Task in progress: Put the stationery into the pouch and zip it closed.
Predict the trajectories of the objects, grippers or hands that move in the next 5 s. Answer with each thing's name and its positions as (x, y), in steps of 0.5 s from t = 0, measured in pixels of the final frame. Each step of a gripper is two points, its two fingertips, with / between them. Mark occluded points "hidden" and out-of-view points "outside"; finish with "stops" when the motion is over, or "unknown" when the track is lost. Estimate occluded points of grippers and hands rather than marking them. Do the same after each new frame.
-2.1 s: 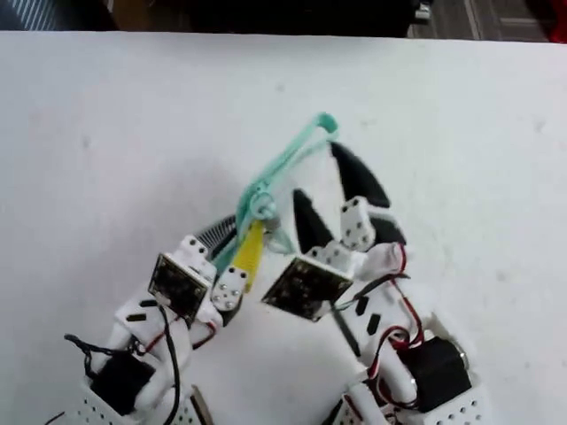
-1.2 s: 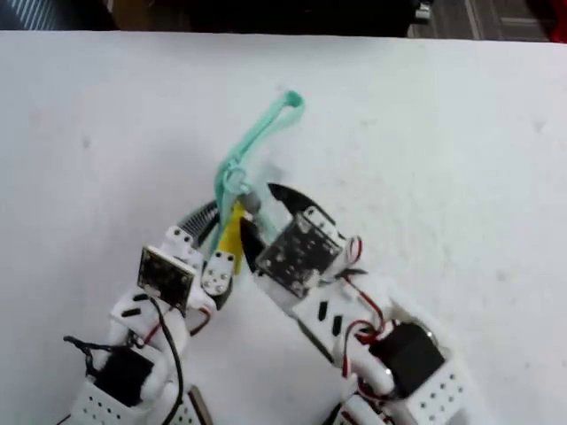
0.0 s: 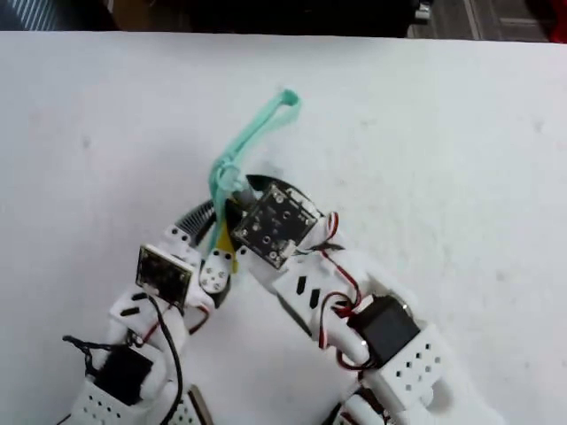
clear pouch with teal trim: (245, 177) (243, 178) (247, 187) (254, 203) (250, 204) (250, 205) (250, 207) (252, 208) (257, 206) stops
left gripper: (224, 197)/(233, 201) (222, 200)/(234, 205) (228, 212)/(244, 224) (234, 210)/(247, 225) (229, 212)/(242, 219) (229, 215)/(242, 220) (230, 219)/(243, 223) (231, 222)/(245, 226) (236, 225)/(248, 232) stops
right gripper: (227, 198)/(245, 175) (226, 196)/(240, 180) (236, 205)/(248, 185) (246, 209)/(258, 189) (250, 176)/(259, 162) (261, 157)/(269, 146) (274, 142)/(282, 133) (291, 125)/(298, 118) (325, 105)/(331, 99) (327, 97)/(333, 91) (326, 94)/(332, 88)

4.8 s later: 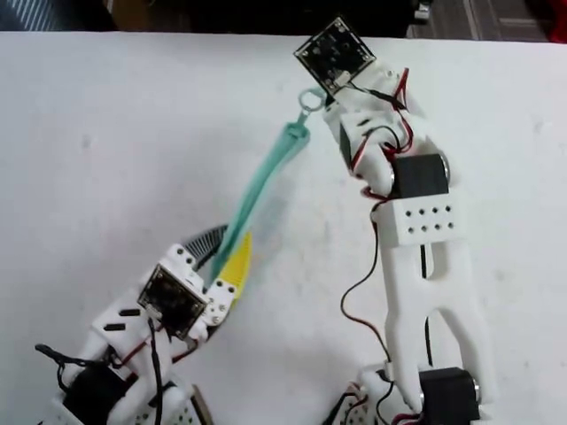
clear pouch with teal trim: (257, 203) (257, 202) (261, 205) (265, 211) (272, 220) (288, 225) (291, 223) (273, 218) (296, 225) (244, 186) (239, 172)
left gripper: (237, 224)/(249, 231) (237, 224)/(249, 231) (238, 227)/(250, 236) (242, 230)/(254, 239) (252, 232)/(264, 242) (263, 238)/(275, 246) (265, 239)/(277, 248) (256, 236)/(272, 241) (272, 245)/(284, 253) (221, 203)/(234, 205) (220, 184)/(231, 188)
right gripper: (326, 95)/(332, 89) (325, 93)/(331, 87) (361, 100)/(371, 92) (348, 132)/(366, 117) (281, 182)/(315, 158) (289, 172)/(343, 155) (298, 200)/(350, 180) (272, 186)/(319, 168) (266, 179)/(315, 162) (259, 148)/(315, 135) (253, 138)/(311, 127)

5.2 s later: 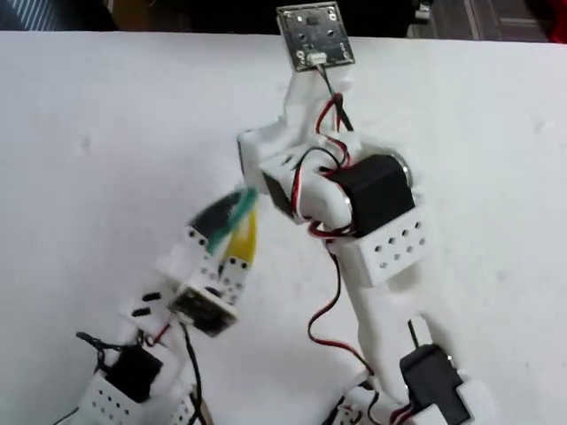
clear pouch with teal trim: (261, 181) (285, 191) (285, 190) (271, 193) (259, 160) (263, 169) (267, 181) (271, 192) (275, 197) (279, 198) (280, 198)
left gripper: (245, 190)/(254, 199) (265, 202)/(271, 216) (266, 203)/(271, 217) (253, 218)/(282, 243) (180, 205)/(230, 226) (159, 197)/(202, 207) (143, 188)/(175, 189) (132, 181)/(153, 174) (154, 182)/(162, 183) (164, 182)/(169, 183) (187, 182)/(192, 184)
right gripper: (252, 146)/(308, 134) (254, 159)/(299, 146) (258, 168)/(293, 157) (269, 148)/(284, 143) (254, 127)/(265, 122) (280, 142)/(290, 138) (309, 159)/(318, 156) (335, 175)/(342, 172) (337, 180)/(345, 178) (344, 183)/(358, 180) (365, 180)/(375, 179)

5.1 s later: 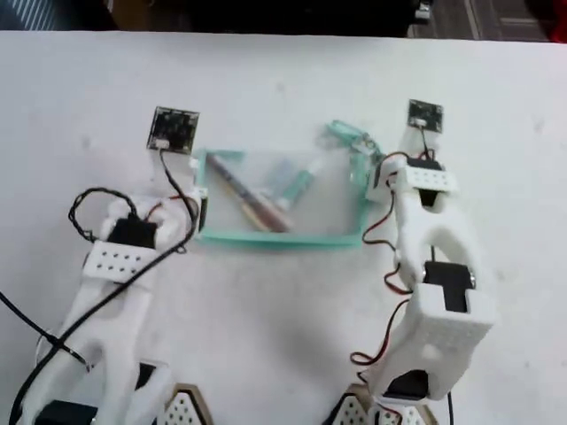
left gripper: (193, 182)/(198, 184) (186, 182)/(192, 185) (179, 183)/(185, 185) (171, 183)/(177, 185) (158, 179)/(163, 181) (144, 175)/(149, 177) (143, 174)/(147, 176) (149, 175)/(153, 177) (153, 176)/(157, 178) (154, 176)/(158, 178) (160, 185)/(163, 187)
right gripper: (371, 179)/(380, 178) (370, 178)/(378, 177) (369, 176)/(377, 175) (368, 175)/(375, 174) (367, 171)/(374, 170) (366, 167)/(373, 165) (366, 172)/(373, 171) (367, 184)/(374, 183) (373, 187)/(378, 186) (365, 181)/(369, 181) (350, 202)/(355, 202)

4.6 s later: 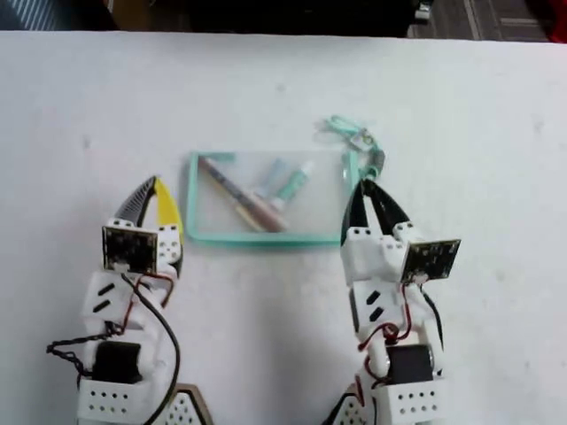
left gripper: (154, 176)/(158, 178) (161, 187)/(165, 189) (174, 256)/(179, 259) (171, 269)/(176, 271) (169, 282)/(174, 284) (167, 292)/(172, 295) stops
right gripper: (362, 180)/(367, 180) (346, 208)/(352, 208) (342, 262)/(348, 261) (342, 275)/(349, 273) (343, 287)/(349, 285) (344, 297)/(351, 294) (350, 296)/(356, 293) stops

